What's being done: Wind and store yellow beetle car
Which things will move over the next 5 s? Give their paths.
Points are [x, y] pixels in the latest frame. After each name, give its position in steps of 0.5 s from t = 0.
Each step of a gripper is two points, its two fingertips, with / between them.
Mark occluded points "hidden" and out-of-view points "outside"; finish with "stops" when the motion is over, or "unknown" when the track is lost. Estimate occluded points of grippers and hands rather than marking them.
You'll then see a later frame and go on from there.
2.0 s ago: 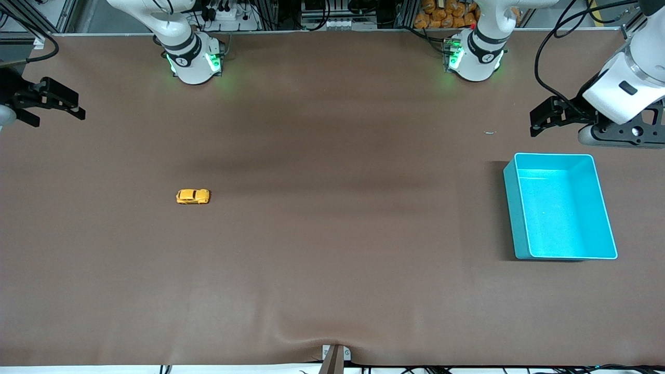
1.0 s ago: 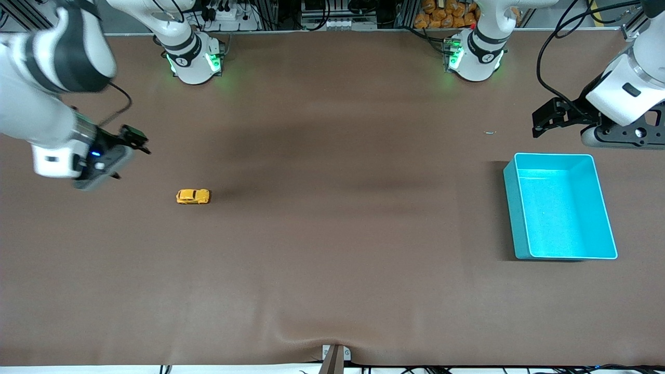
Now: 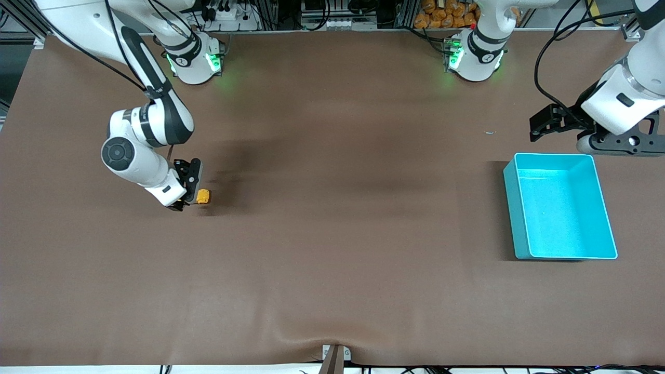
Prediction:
yellow beetle toy car: [193, 196] [193, 196] [188, 197] [183, 197] [177, 197] [165, 198] [152, 199] [141, 199] [136, 199] [186, 201] [307, 200]
robot's right gripper: [185, 204]/[190, 178] [189, 206]/[193, 184] [191, 204]/[194, 188] [188, 202]/[190, 190] [178, 203]/[179, 191] [164, 203]/[166, 192] [151, 204]/[153, 193] [138, 204]/[140, 193] [134, 205]/[136, 193] [114, 213]/[119, 186] [109, 212]/[115, 185]

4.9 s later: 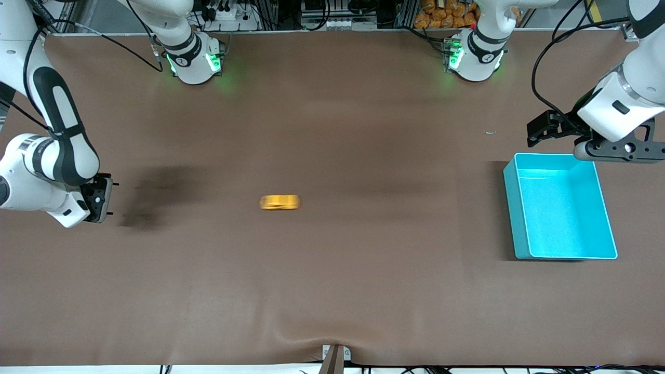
yellow beetle toy car: [279, 202] [424, 191] [488, 187] [487, 186] [485, 186] [485, 186] [485, 186] [485, 186] [486, 188] [487, 192] [527, 199]
robot's left gripper: [531, 143]/[574, 146] [532, 146]/[574, 148] [524, 153]/[562, 145] [544, 159]/[571, 136] [513, 168]/[526, 141] [502, 179]/[504, 152] [495, 188]/[496, 162] [486, 194]/[488, 170] [484, 191]/[485, 177] [483, 197]/[485, 185] [517, 204]/[523, 192]
robot's right gripper: [109, 211]/[114, 185] [89, 219]/[101, 190] [25, 200]/[59, 174] [6, 191]/[45, 174] [26, 170]/[65, 163] [42, 153]/[83, 147] [46, 139]/[88, 136] stops

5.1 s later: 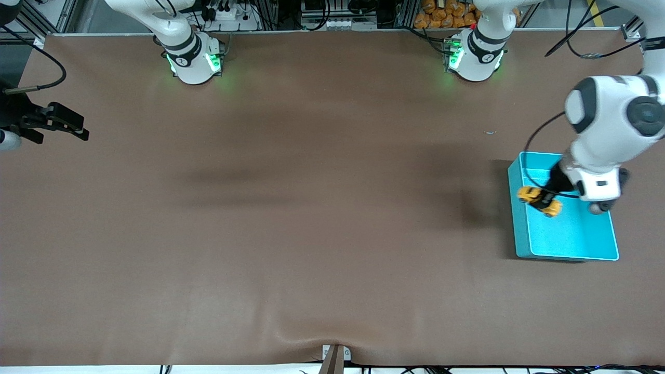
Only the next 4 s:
yellow beetle toy car: [539, 201] [572, 206] [561, 210] [548, 210] stops
robot's left gripper: [532, 205]/[540, 194] [565, 206]/[578, 201] [551, 206]/[566, 206] [539, 208]/[553, 207] [558, 207]/[591, 206] [567, 179]/[608, 179] [538, 138]/[580, 142] [544, 125]/[588, 129] [546, 125]/[591, 129]

